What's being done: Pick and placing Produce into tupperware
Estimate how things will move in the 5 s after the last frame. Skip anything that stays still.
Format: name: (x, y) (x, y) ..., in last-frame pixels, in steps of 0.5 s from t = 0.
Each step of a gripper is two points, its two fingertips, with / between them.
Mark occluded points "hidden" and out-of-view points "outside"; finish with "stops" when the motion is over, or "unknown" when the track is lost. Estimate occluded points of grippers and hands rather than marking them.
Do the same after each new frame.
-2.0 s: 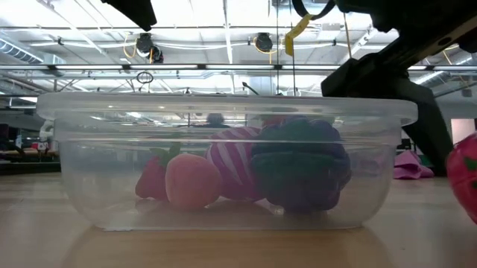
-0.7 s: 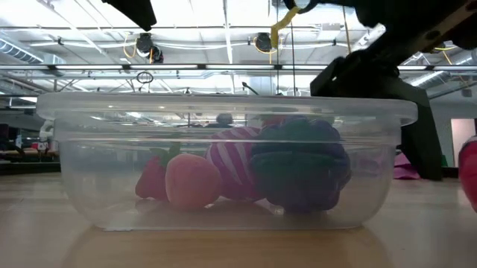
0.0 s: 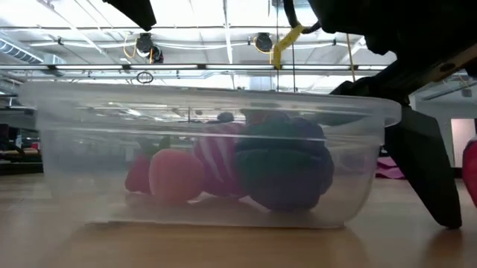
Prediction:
red toy dragon fruit: (476, 174) (475, 175) (472, 175) (469, 173) (466, 171) hidden hidden hidden (175, 40) (187, 78) (196, 83)
clear plastic container: (209, 154) (200, 158) stops
toy peach: (177, 176) (138, 181) (119, 183) stops
purple striped toy onion: (227, 160) (217, 162) stops
right gripper: (454, 227)/(476, 216) (453, 228)/(476, 217) (450, 223)/(476, 215) (444, 212)/(476, 210) (438, 201)/(476, 205) outside outside outside (232, 78)/(171, 21) (248, 88)/(172, 57) (255, 90)/(184, 67)

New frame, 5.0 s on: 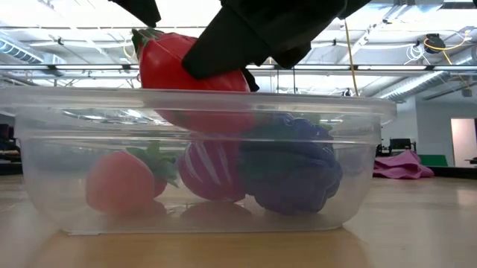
red toy dragon fruit: (196, 83) (203, 80) (185, 123) (172, 165) stops
toy peach: (121, 183) (123, 183) (123, 183) (108, 182) stops
left gripper: (153, 28)/(160, 19) (153, 28)/(160, 19) (153, 28)/(160, 19) (153, 28)/(160, 19) (148, 31)/(156, 16) outside outside (74, 34)/(72, 11) (83, 11)/(79, 2) (82, 54)/(81, 38) (114, 77)/(113, 66)
right gripper: (255, 90)/(184, 67) (257, 89)/(194, 64) (252, 97)/(190, 63) (209, 79)/(130, 66) (245, 37)/(231, 0) outside outside (407, 69)/(390, 21) (394, 47)/(388, 4) (410, 36)/(400, 0) (414, 42)/(400, 0)

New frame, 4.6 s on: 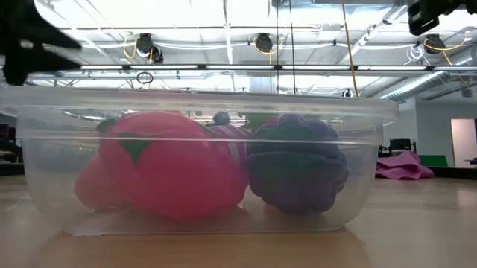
left gripper: (81, 66)/(81, 47) (123, 80)/(121, 71) (137, 95)/(134, 91) (130, 82)/(131, 75) (125, 74)/(127, 63) (123, 72)/(124, 60) stops
right gripper: (415, 34)/(402, 0) (413, 44)/(399, 0) (414, 50)/(399, 0) (410, 54)/(395, 5) (406, 57)/(391, 10) (402, 64)/(382, 25) (398, 80)/(375, 49) (396, 90)/(371, 63) stops

